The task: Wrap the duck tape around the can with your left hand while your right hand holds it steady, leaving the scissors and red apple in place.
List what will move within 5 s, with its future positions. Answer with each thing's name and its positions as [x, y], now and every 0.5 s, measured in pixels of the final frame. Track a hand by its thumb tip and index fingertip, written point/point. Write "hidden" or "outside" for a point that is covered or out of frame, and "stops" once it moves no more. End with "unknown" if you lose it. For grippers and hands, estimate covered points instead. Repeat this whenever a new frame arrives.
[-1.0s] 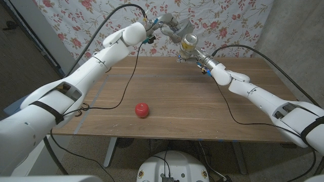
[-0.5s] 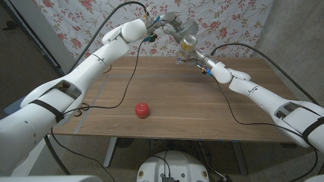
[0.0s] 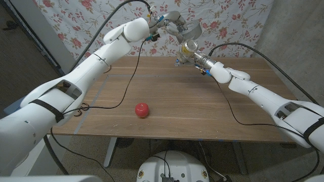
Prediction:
gray duct tape roll: [190, 32] [192, 36] [188, 39] [184, 39] [179, 42] [176, 43] [172, 47] [168, 50] [165, 55] [160, 63] [158, 69]
yellow and silver can: [187, 50] [188, 59] [190, 63] [190, 63] [188, 65] [184, 66] [180, 68] [178, 71] [175, 76] [172, 81] [169, 81]
left robot hand: [183, 38]/[186, 29] [185, 42]/[188, 32] [183, 45]/[185, 35] [180, 47]/[182, 36] [176, 49]/[177, 39] [173, 51]/[174, 41] [170, 54]/[170, 44] [167, 57]/[166, 48] [163, 61]/[163, 53] [159, 68]/[160, 60] [156, 72]/[158, 65]
right robot hand: [181, 55]/[176, 64] [186, 53]/[180, 64] [185, 54]/[182, 65] [184, 55]/[184, 65] [186, 58]/[185, 64] [187, 58]/[187, 62] [190, 58]/[189, 65] [192, 59]/[191, 67] [194, 58]/[192, 66] [195, 56]/[194, 61] [196, 53]/[194, 58]

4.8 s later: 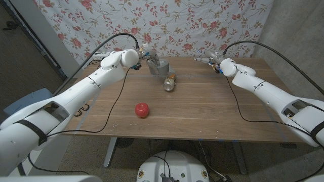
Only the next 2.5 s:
gray duct tape roll: [159, 67] [156, 72] [153, 76] stops
left robot hand: [156, 72]/[158, 64] [154, 72]/[157, 67] [153, 71]/[157, 66] [159, 65]/[158, 56] [161, 55]/[156, 45] [159, 49]/[153, 39]
right robot hand: [195, 55]/[194, 59] [197, 51]/[194, 57] [198, 48]/[194, 55] [198, 45]/[194, 53] [197, 43]/[193, 49] [197, 42]/[193, 46]

